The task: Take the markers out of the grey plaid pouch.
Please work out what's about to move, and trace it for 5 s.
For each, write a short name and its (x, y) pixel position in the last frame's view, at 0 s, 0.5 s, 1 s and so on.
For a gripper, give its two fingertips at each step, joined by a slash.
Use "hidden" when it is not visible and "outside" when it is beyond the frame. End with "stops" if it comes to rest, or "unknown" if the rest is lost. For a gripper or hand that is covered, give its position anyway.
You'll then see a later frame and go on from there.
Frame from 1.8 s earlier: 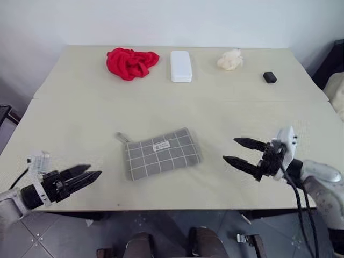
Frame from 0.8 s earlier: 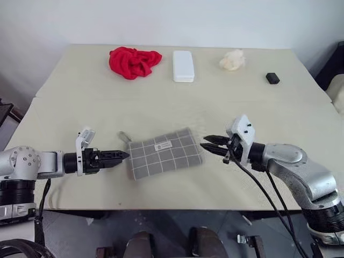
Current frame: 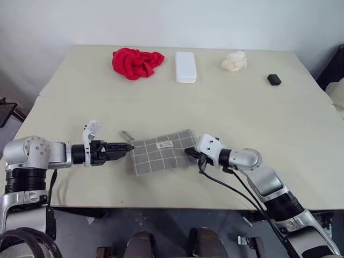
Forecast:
grey plaid pouch: (164, 153) (163, 153) (162, 153) (162, 154) (161, 154) (161, 154) (163, 146) (172, 131) (185, 130) (185, 134) (186, 134)
left gripper: (127, 153)/(134, 147) (135, 152)/(143, 146) (141, 151)/(149, 146) (146, 150)/(153, 147) (141, 152)/(148, 149) (139, 153)/(144, 150) (142, 145)/(145, 144) (153, 131)/(156, 132) (168, 128)/(170, 130) (171, 133)/(173, 136) (170, 134)/(172, 137)
right gripper: (187, 152)/(184, 150) (186, 153)/(184, 151) (185, 155)/(183, 154) (184, 157)/(182, 156) (185, 157)/(183, 156) (185, 158)/(183, 157) (204, 151)/(202, 152) (215, 130)/(212, 135) (180, 113)/(173, 123) (163, 110)/(158, 118) (166, 106)/(165, 109)

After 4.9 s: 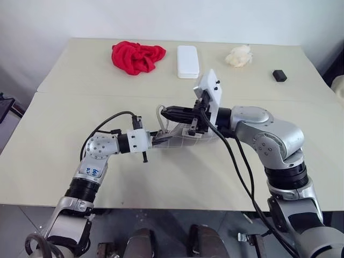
grey plaid pouch: (184, 134) (187, 133) (178, 130) (178, 133) (192, 123) (199, 124) (199, 130) (199, 136) (201, 139) (204, 141) (205, 145)
left gripper: (170, 134)/(173, 137) (166, 135)/(168, 137) (156, 134)/(158, 135) (156, 135)/(158, 135) (167, 126)/(170, 127) (175, 126)/(177, 128) (177, 130)/(180, 133) (180, 134)/(182, 138) (182, 138)/(184, 141) (184, 142)/(186, 146) (185, 143)/(186, 147)
right gripper: (162, 110)/(161, 113) (188, 94)/(186, 96) (226, 91)/(225, 94) (250, 109)/(245, 113) (266, 116)/(260, 121) (259, 115)/(255, 119) (241, 121)/(239, 125) (223, 128)/(222, 130) (212, 134)/(211, 136) (202, 137)/(201, 140) (194, 143)/(193, 145)

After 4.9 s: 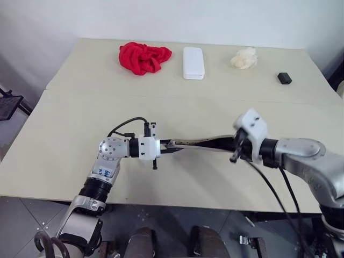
grey plaid pouch: (205, 144) (203, 148) (201, 152) (197, 144) (190, 142) (196, 144) (197, 144) (195, 143) (194, 141) (201, 149) (201, 154)
green highlighter marker: hidden hidden hidden hidden hidden hidden (197, 143) (241, 149) (289, 158) (295, 172) (292, 172)
left gripper: (185, 144)/(186, 147) (184, 142)/(185, 146) (178, 149)/(179, 154) (177, 148)/(178, 152) (174, 152)/(175, 155) (176, 149)/(177, 154) (173, 141)/(174, 146) (171, 141)/(172, 145) (169, 142)/(172, 145) (175, 148)/(177, 150) (174, 151)/(176, 153)
right gripper: (195, 142)/(194, 145) (190, 144)/(189, 147) (187, 151)/(186, 155) (182, 144)/(181, 152) (176, 143)/(176, 152) (182, 145)/(182, 150) (190, 140)/(190, 145) (239, 148)/(235, 154) (295, 160)/(286, 164) (299, 168)/(282, 176) (266, 125)/(253, 139)

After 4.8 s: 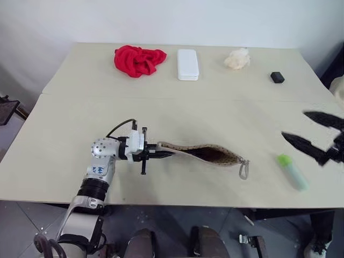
grey plaid pouch: (201, 154) (200, 153) (200, 153) (197, 147) (187, 146) (190, 152) (187, 153) (175, 150) (175, 152) (181, 149) (181, 149)
left gripper: (174, 151)/(176, 153) (175, 150)/(177, 153) (176, 152)/(178, 155) (176, 153)/(178, 156) (172, 155)/(173, 158) (175, 160)/(175, 163) (171, 160)/(172, 163) (166, 161)/(166, 164) (167, 163)/(167, 167) (163, 157)/(164, 160) (161, 156)/(162, 159)
right gripper: (303, 112)/(281, 133) (211, 145)/(210, 148) (188, 150)/(187, 153) (177, 147)/(176, 150) (169, 146)/(168, 155) (180, 151)/(180, 161) (178, 150)/(178, 162) (163, 150)/(163, 161) (162, 154)/(163, 162) (168, 152)/(168, 156) (168, 151)/(167, 156)

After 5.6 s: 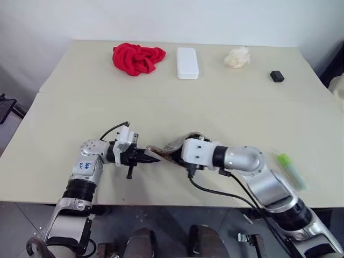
grey plaid pouch: (180, 149) (176, 148) (177, 146) (173, 144) (177, 145) (174, 139) (176, 147) (178, 147) (175, 146) (173, 146) (171, 145)
left gripper: (160, 157)/(161, 160) (163, 160)/(163, 163) (163, 160)/(164, 163) (164, 161)/(165, 164) (166, 153)/(167, 157) (159, 141)/(161, 144) (155, 154)/(157, 157) (156, 154)/(157, 157) (153, 150)/(155, 153) (150, 146)/(152, 149) (148, 144)/(150, 148)
right gripper: (165, 152)/(164, 157) (160, 152)/(159, 160) (160, 151)/(158, 159) (154, 147)/(154, 156) (161, 150)/(162, 156) (172, 141)/(172, 145) (175, 139)/(174, 143) (168, 147)/(166, 150) (164, 144)/(163, 148) (161, 141)/(160, 145) (160, 139)/(159, 144)

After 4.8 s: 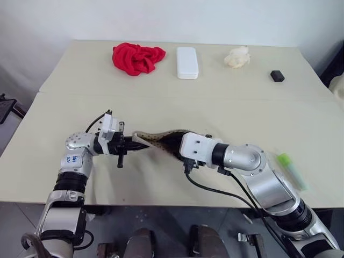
grey plaid pouch: (171, 145) (172, 144) (172, 142) (174, 140) (173, 144) (172, 149) (174, 153) (176, 155) (178, 153) (184, 144) (190, 133)
left gripper: (148, 144)/(150, 146) (150, 147)/(152, 150) (153, 151)/(154, 154) (156, 154)/(157, 157) (155, 156)/(156, 160) (155, 159)/(155, 162) (154, 157)/(154, 161) (152, 156)/(153, 159) (155, 154)/(156, 158) (163, 147)/(165, 150) (174, 137)/(176, 140)
right gripper: (159, 140)/(158, 144) (159, 139)/(158, 145) (158, 140)/(158, 149) (154, 140)/(155, 150) (153, 146)/(154, 155) (151, 152)/(153, 160) (155, 155)/(156, 162) (161, 153)/(162, 159) (161, 152)/(161, 157) (159, 148)/(158, 152) (157, 142)/(156, 146)

